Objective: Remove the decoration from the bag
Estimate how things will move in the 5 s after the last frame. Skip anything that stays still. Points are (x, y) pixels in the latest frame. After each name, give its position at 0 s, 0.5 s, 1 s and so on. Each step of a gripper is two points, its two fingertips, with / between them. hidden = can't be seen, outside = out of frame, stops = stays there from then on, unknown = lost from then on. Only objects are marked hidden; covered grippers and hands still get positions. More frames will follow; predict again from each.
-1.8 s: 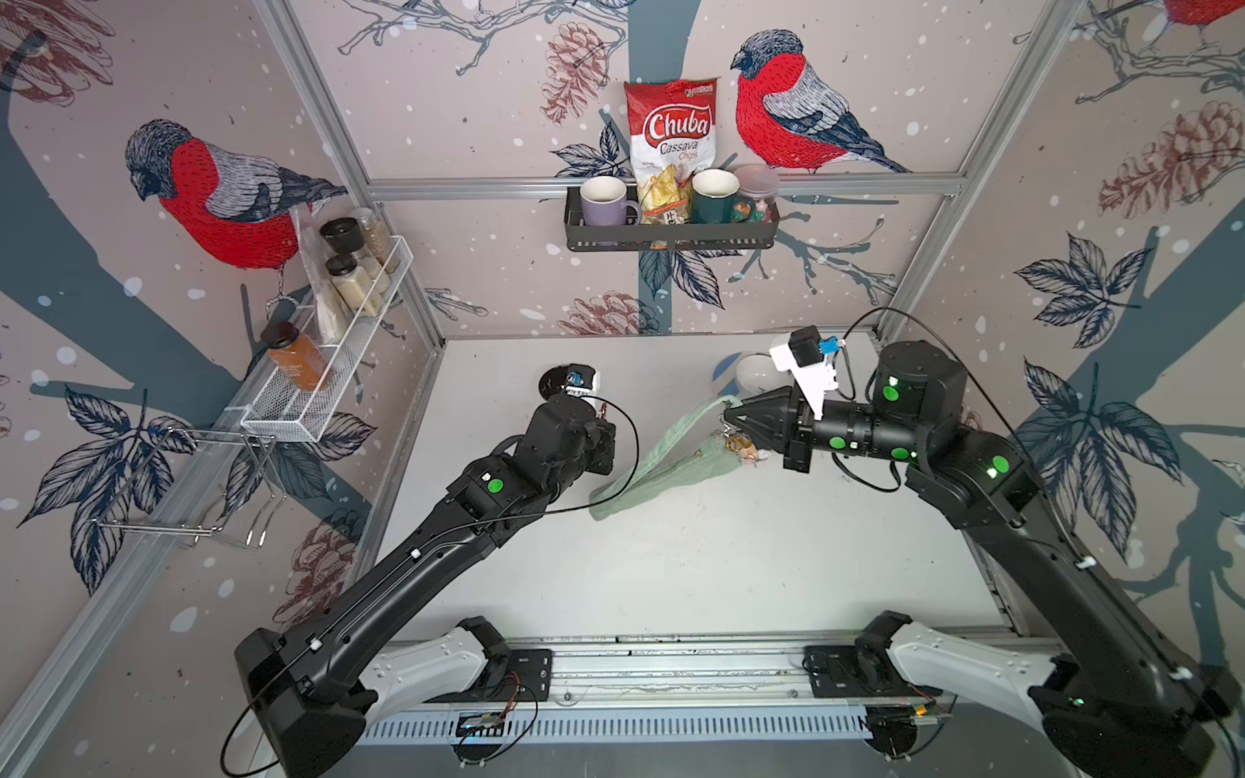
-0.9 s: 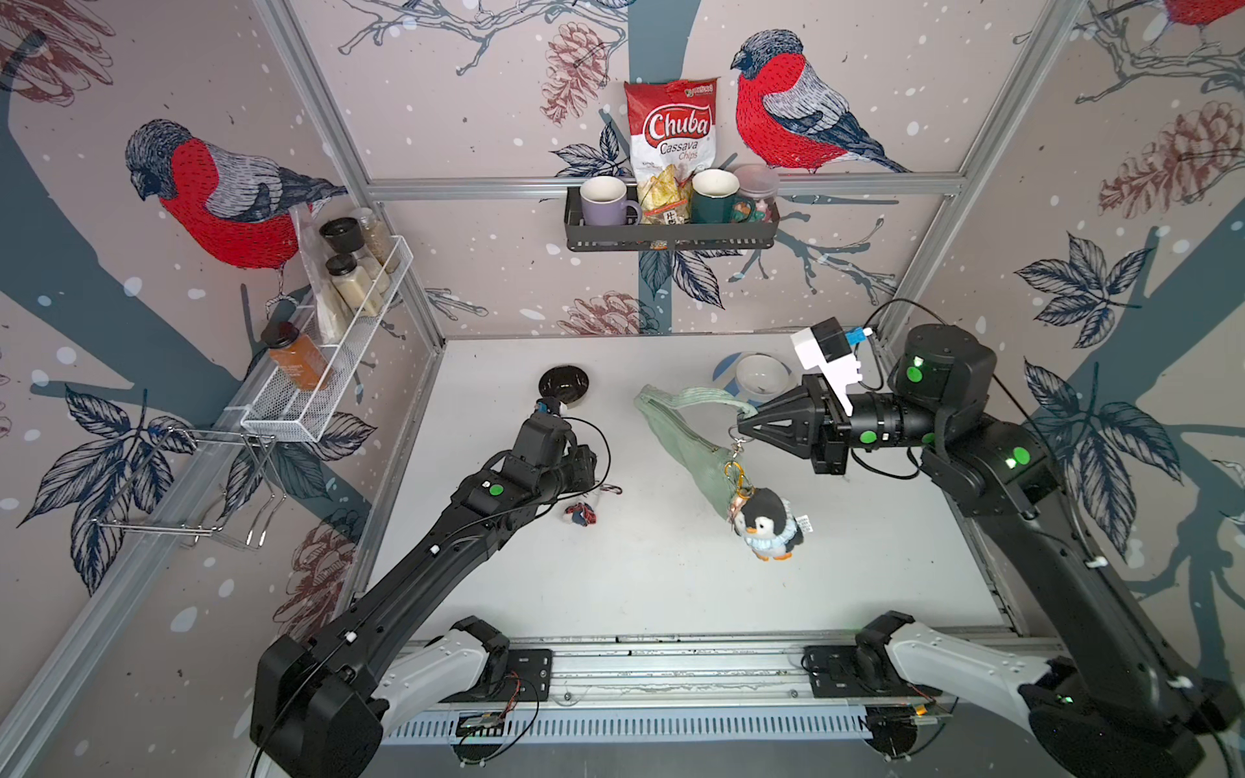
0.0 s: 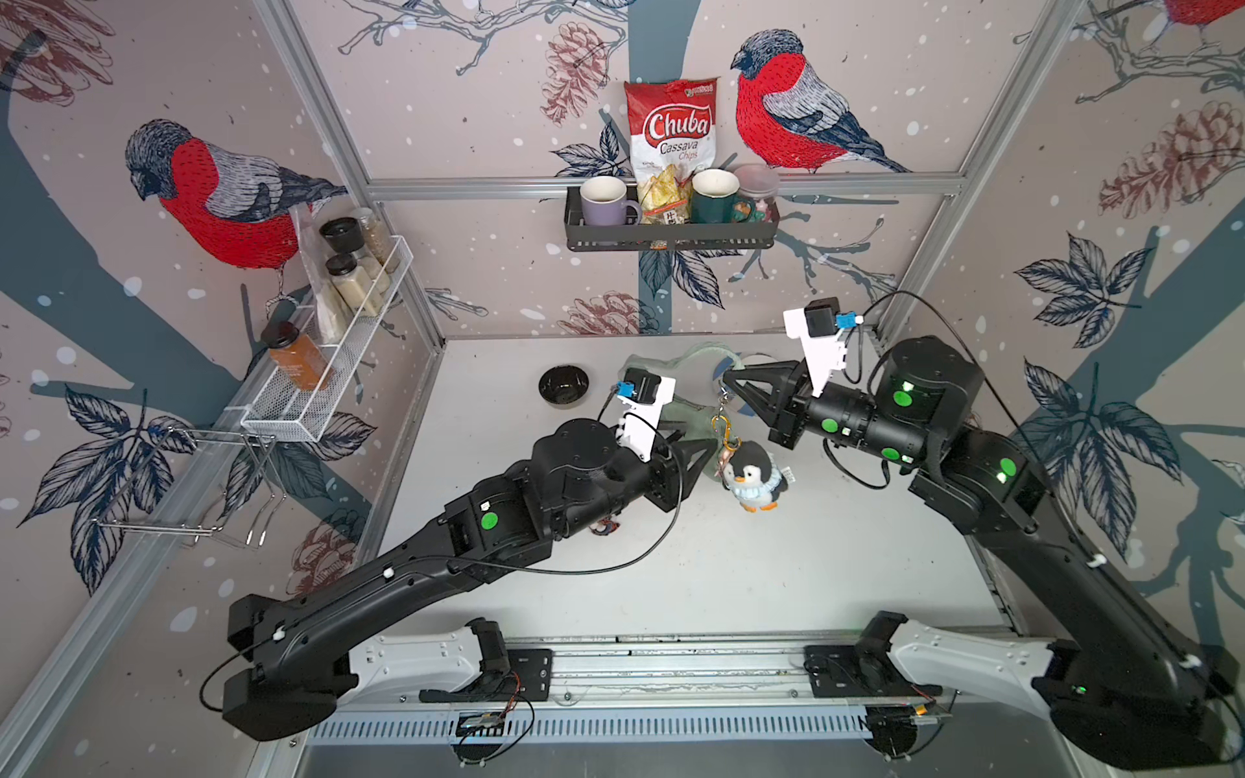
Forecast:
green handbag: (681, 414) (689, 422) (681, 395) (698, 387) (709, 382) (728, 400) (757, 430) (744, 424) (741, 435) stops
penguin plush keychain: (751, 473) (763, 478) (733, 478) (732, 466) (716, 463) (684, 456) (688, 463) (688, 470) (674, 478) stops
robot's left gripper: (688, 428)/(716, 443) (700, 417)/(730, 429) (673, 403)/(699, 410) (682, 406)/(725, 425) (691, 401)/(740, 420) (671, 408)/(703, 420) (699, 423)/(726, 446) (704, 417)/(728, 439) (699, 412)/(723, 433) (691, 410)/(716, 432) (688, 411)/(712, 432)
robot's right gripper: (726, 375)/(728, 374) (729, 356)/(731, 355) (733, 351)/(735, 350) (732, 347)/(734, 346) (733, 343)/(734, 341) (740, 344)/(741, 343) (739, 353)/(741, 351) (741, 358)/(743, 356) (728, 362)/(730, 361) stops

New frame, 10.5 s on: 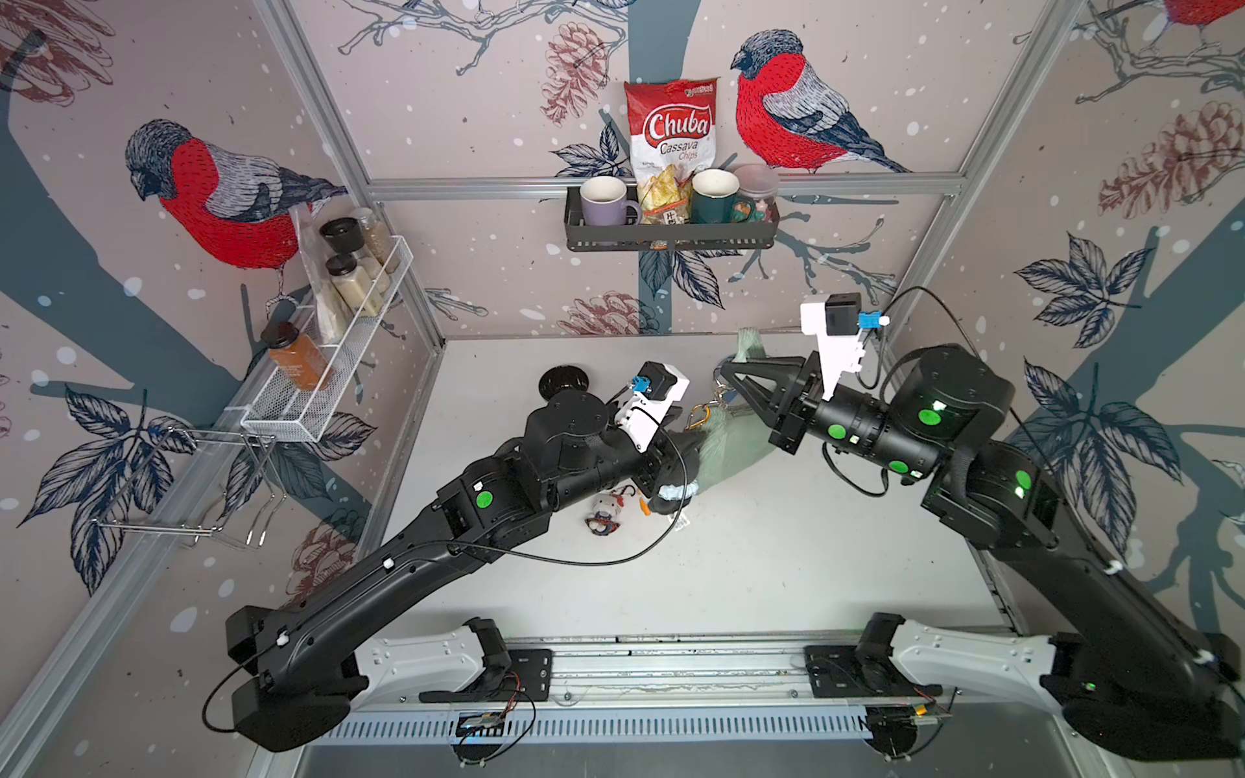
green handbag: (733, 432) (741, 438) (741, 445) (750, 438) (757, 446) (743, 435) (743, 440) (761, 467) (744, 442) (728, 426) (724, 431)
penguin plush keychain: (669, 475) (659, 465) (659, 478) (648, 463) (649, 461) (657, 468) (650, 463) (643, 457) stops
robot's left gripper: (682, 413)/(703, 434) (674, 408)/(697, 429) (684, 408)/(712, 440) (675, 397)/(700, 422) (677, 400)/(700, 425) (688, 405)/(708, 430) (677, 394)/(697, 415) (681, 398)/(700, 419) (688, 400)/(701, 416) (686, 404)/(687, 405) (685, 398)/(688, 401)
robot's right gripper: (725, 367)/(726, 366) (728, 368)/(730, 367) (730, 365)/(732, 364) (729, 365)/(731, 364) (727, 365)/(728, 364) (724, 366)/(725, 365) (721, 366)/(723, 364) (719, 369)/(721, 368) (720, 371)/(721, 370) (718, 372)/(719, 371) (697, 380)/(698, 378)

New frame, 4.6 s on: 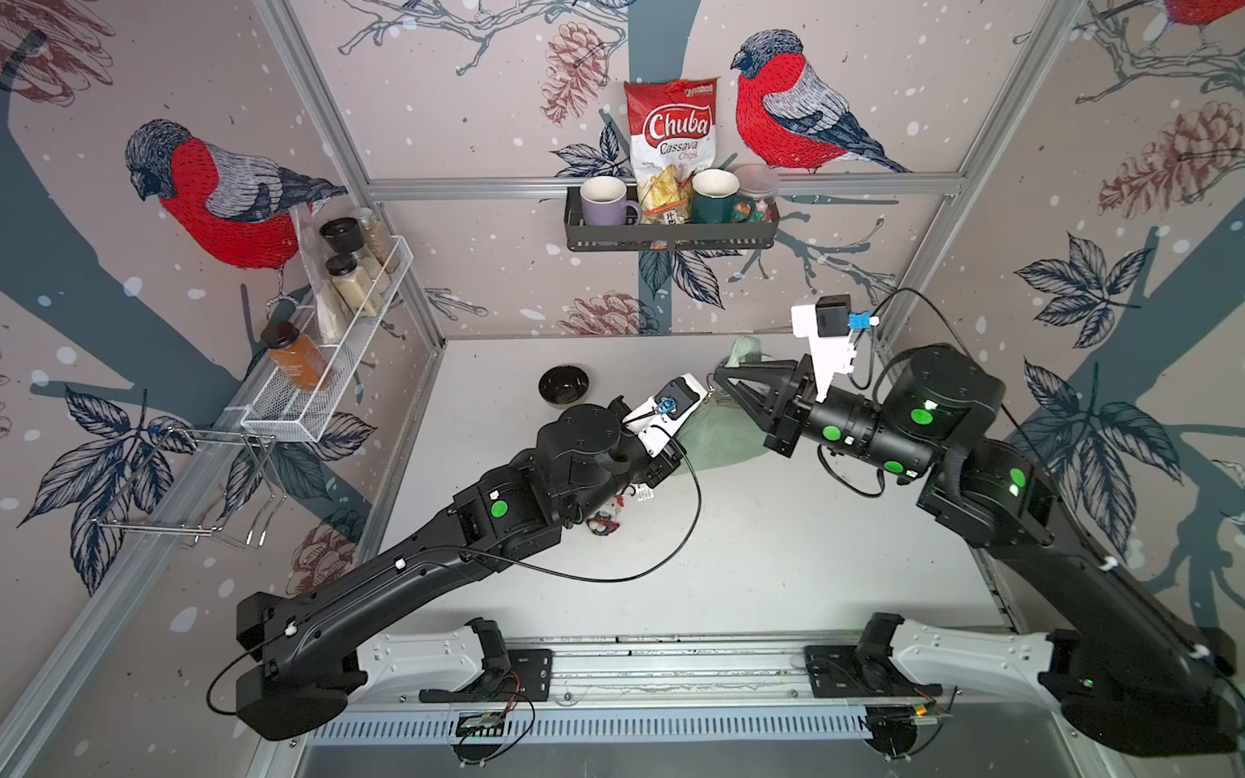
green handbag: (726, 424) (726, 434) (728, 445) (719, 450) (714, 459) (724, 484) (727, 489) (731, 521) (727, 512) (722, 503) (719, 505)
penguin plush keychain: (640, 457) (643, 459) (652, 467) (657, 483) (663, 500) (669, 515) (676, 523) (679, 529) (685, 505) (691, 480) (694, 470)
robot's left gripper: (685, 402)/(688, 406) (688, 397)/(691, 400) (696, 421)/(698, 423) (690, 416)/(693, 418) (704, 432)/(706, 434) (715, 449)/(717, 451) (720, 458)/(722, 460) (721, 472)/(722, 475) (710, 462)/(719, 481) (661, 427)/(693, 469) (666, 406)/(704, 451)
robot's right gripper: (718, 373)/(719, 371) (691, 385)/(692, 383) (702, 382)/(703, 380) (730, 399)/(737, 389) (721, 458)/(730, 421) (721, 455)/(727, 429) (723, 439)/(725, 432) (717, 457)/(720, 441) (731, 453)/(732, 450) (736, 441)/(736, 438) (732, 431)/(733, 429)

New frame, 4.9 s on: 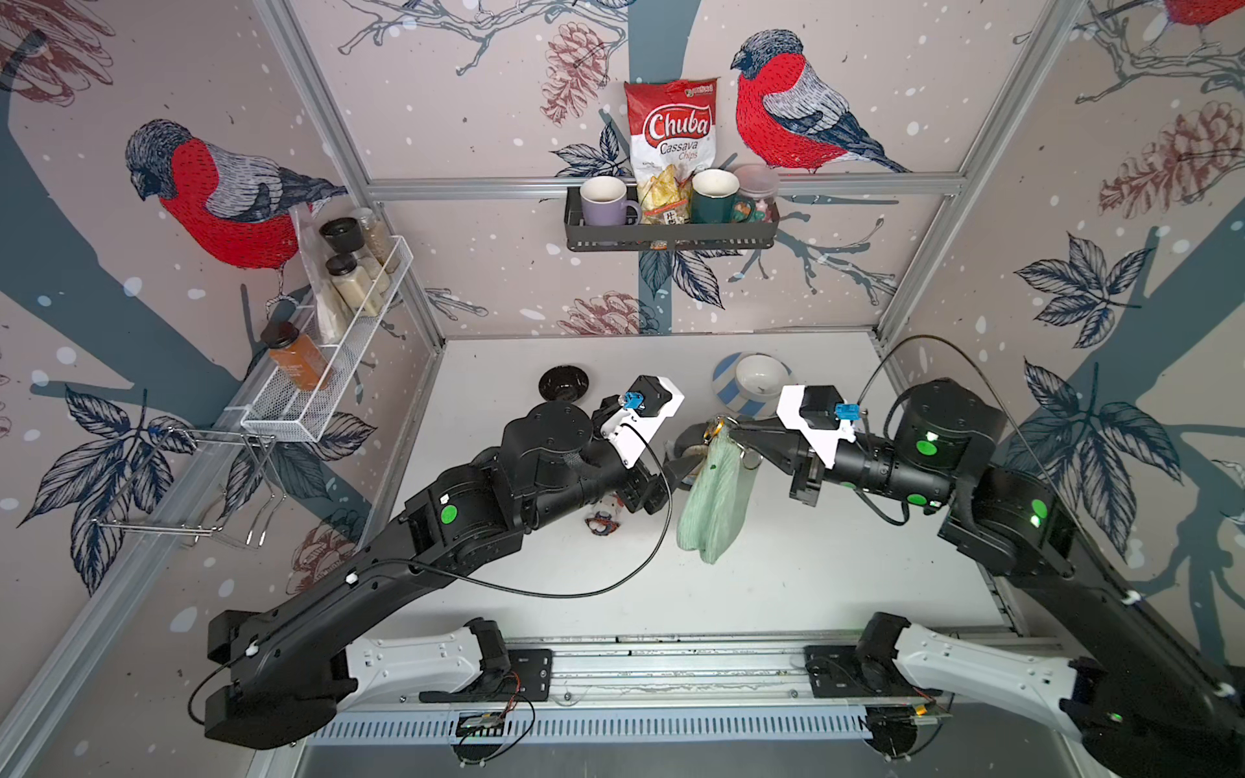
green handbag: (718, 496) (726, 539) (745, 537) (735, 545) (746, 550) (746, 555) (735, 552) (737, 545) (748, 532) (738, 507) (735, 491)
penguin plush keychain: (696, 461) (687, 506) (698, 508) (696, 512) (698, 523) (700, 525) (695, 517) (689, 514) (692, 528) (704, 541) (687, 520)
robot's left gripper: (663, 410)/(701, 455) (684, 420)/(709, 468) (713, 451)/(727, 492) (719, 465)/(725, 485) (710, 462)/(719, 494) (729, 474)/(735, 506) (725, 484)/(727, 498) (719, 475)/(722, 489) (715, 480)/(718, 494) (722, 487)/(725, 500) (714, 495)/(717, 508)
robot's right gripper: (732, 431)/(733, 428) (738, 464)/(738, 461) (740, 475)/(740, 472) (741, 472)/(741, 469) (746, 472)/(746, 469) (749, 484)/(748, 481) (749, 482)/(749, 479) (736, 462)/(736, 459) (725, 457)/(725, 454) (720, 451)/(721, 448) (738, 425)/(739, 423)

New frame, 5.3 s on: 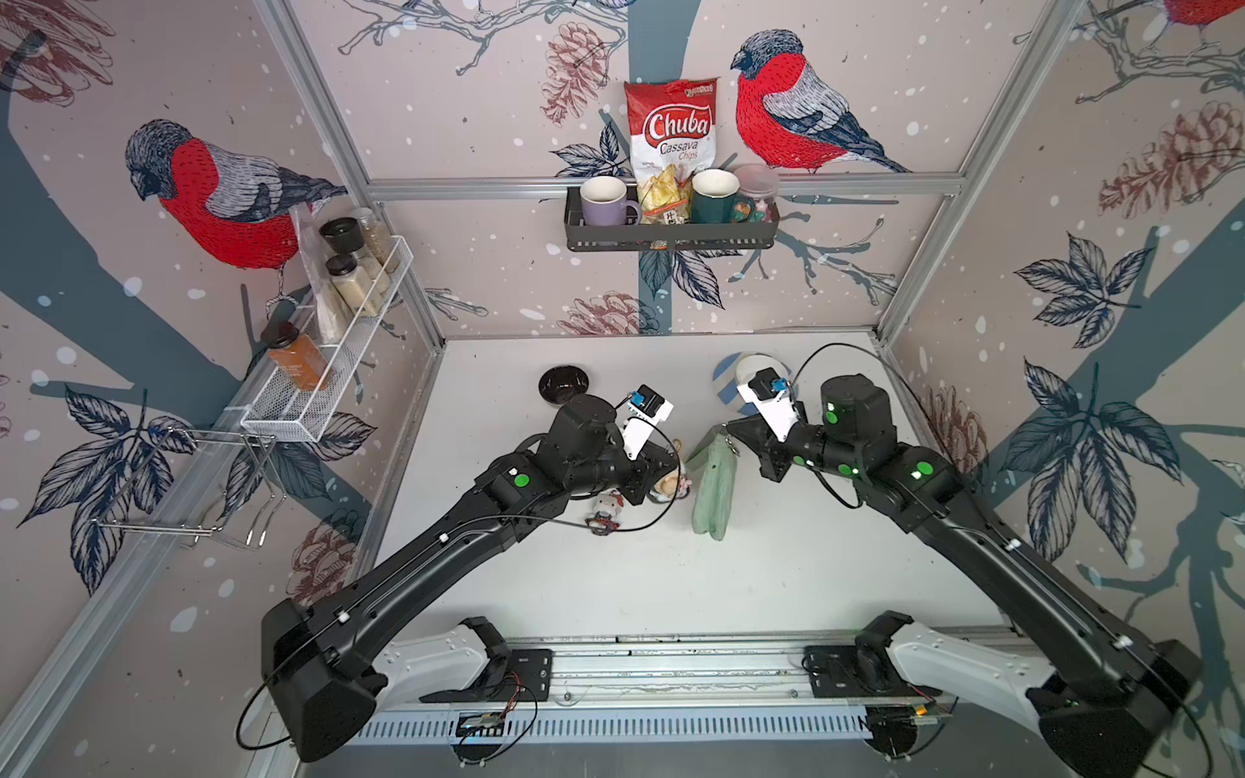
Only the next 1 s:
green handbag: (714, 486) (672, 507) (676, 494)
penguin plush keychain: (657, 482) (626, 498) (625, 498)
robot's left gripper: (667, 456)/(674, 462) (513, 426)/(564, 424) (472, 460)/(519, 452)
robot's right gripper: (728, 429)/(729, 427) (777, 425)/(826, 416) (817, 451)/(864, 461)

